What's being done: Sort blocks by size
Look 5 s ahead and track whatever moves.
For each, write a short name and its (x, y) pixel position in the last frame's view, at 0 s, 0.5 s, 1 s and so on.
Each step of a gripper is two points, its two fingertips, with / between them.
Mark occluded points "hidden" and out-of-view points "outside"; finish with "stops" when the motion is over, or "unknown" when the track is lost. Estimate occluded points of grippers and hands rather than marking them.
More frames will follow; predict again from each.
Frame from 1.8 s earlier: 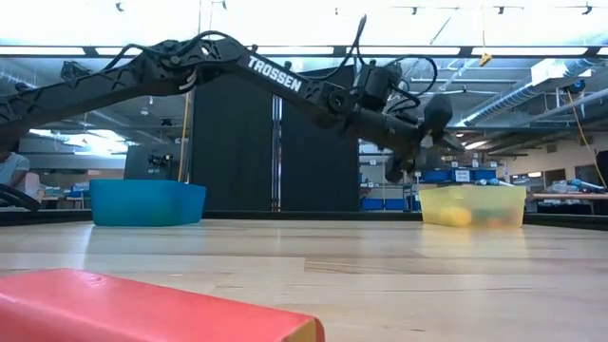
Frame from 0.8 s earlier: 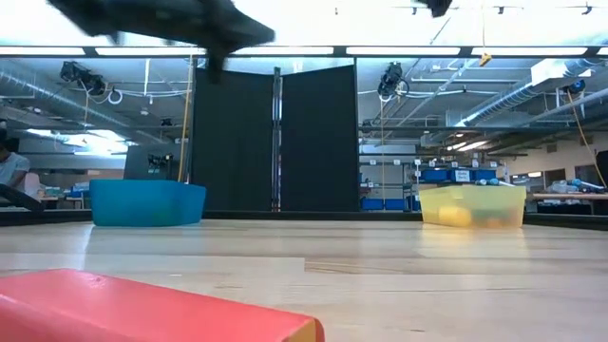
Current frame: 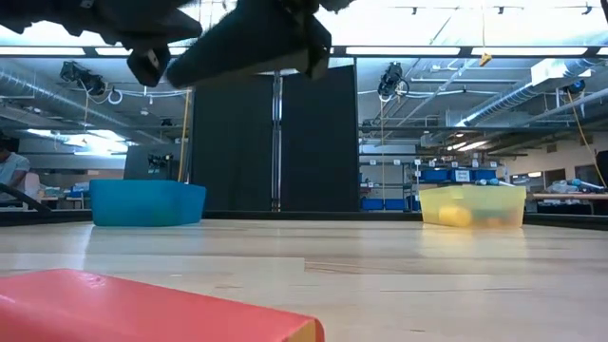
long red block: (143, 317) (143, 317) (143, 317) (211, 309) (224, 294) (236, 279) (291, 240) (374, 185) (453, 143) hidden hidden
robot's left gripper: (201, 31)/(201, 30) (198, 30)/(198, 29) (198, 32)/(197, 31) (198, 31)/(198, 31) (199, 29)/(199, 29) (200, 26)/(199, 26) (200, 26)/(199, 25) (201, 19)/(201, 19) (204, 30)/(204, 29) (208, 44)/(208, 44) (174, 104)/(169, 87)
robot's right gripper: (134, 28)/(182, 82) outside/(125, 167) (26, 244)/(160, 245) (49, 312)/(177, 282) (182, 340)/(229, 299) outside/(245, 321) (214, 66)/(227, 71) (326, 87)/(332, 83) (440, 146)/(449, 143) (444, 156)/(462, 153) (395, 109)/(413, 116)

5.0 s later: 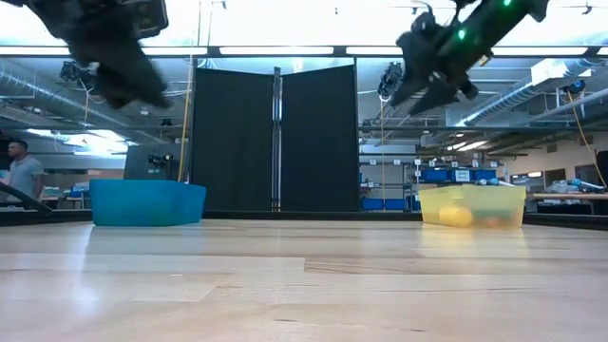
long light green block: hidden hidden hidden hidden hidden (36, 225) (330, 103) (444, 124) (469, 154) hidden hidden
robot's left gripper: (174, 104)/(169, 87) (1, 148)/outside outside outside outside outside (322, 121)/(330, 113) (442, 131)/(449, 123) (473, 159)/(480, 152) (456, 163)/(474, 144) (443, 100)/(444, 99)
robot's right gripper: (395, 109)/(413, 116) (344, 71)/(360, 88) (323, 82)/(341, 99) (322, 73)/(338, 90) (321, 70)/(336, 87) (322, 66)/(336, 81) outside outside outside outside outside

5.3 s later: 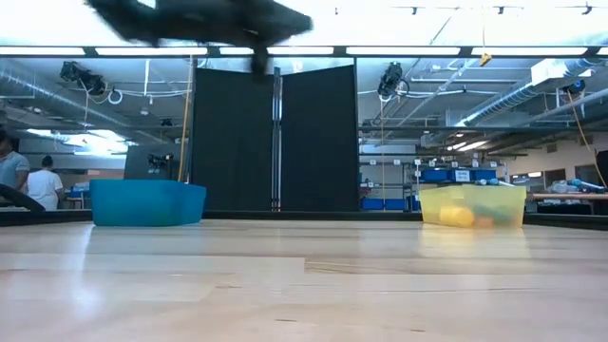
small red block: hidden hidden hidden hidden hidden hidden hidden hidden (82, 86) (126, 109) hidden
robot's left gripper: (327, 33)/(327, 32) outside outside outside outside outside outside outside outside outside outside
robot's right gripper: outside outside outside outside outside outside outside outside outside (149, 125)/(160, 125) (124, 95)/(156, 102)

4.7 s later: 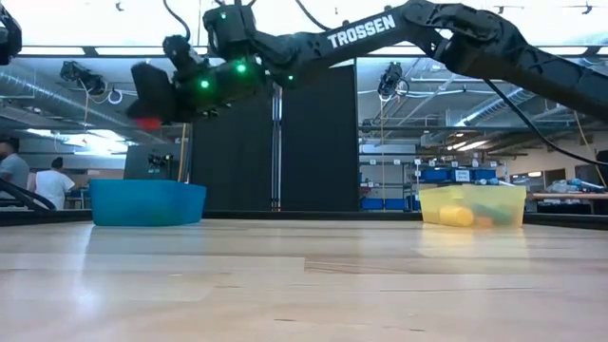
yellow block: hidden hidden hidden hidden hidden hidden hidden hidden (387, 116) (451, 129) (468, 171)
robot's left gripper: outside outside outside outside outside outside outside (101, 216)/(84, 224) (393, 123)/(403, 116) (454, 134)/(462, 125) (461, 165)/(478, 151)
robot's right gripper: (137, 110)/(152, 114) (120, 66)/(151, 75) (187, 30)/(202, 35) outside/(315, 10) outside outside outside outside outside outside outside

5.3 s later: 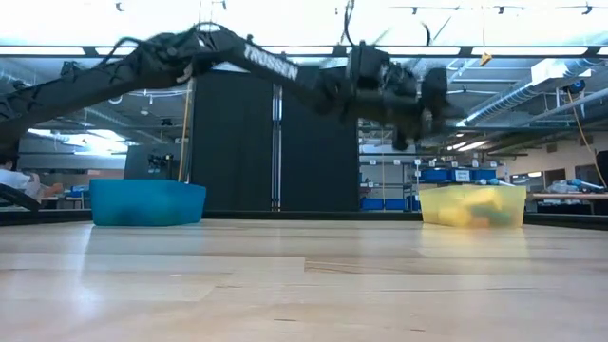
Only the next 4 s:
robot's left gripper: (458, 133)/(471, 118) (445, 51)/(445, 51) (274, 33)/(274, 33) (189, 77)/(189, 77) (177, 93)/(177, 93) (160, 79)/(160, 79) stops
robot's right gripper: outside outside outside (436, 67)/(436, 67) (481, 93)/(481, 93) (485, 88)/(484, 89) (485, 83)/(483, 85) stops

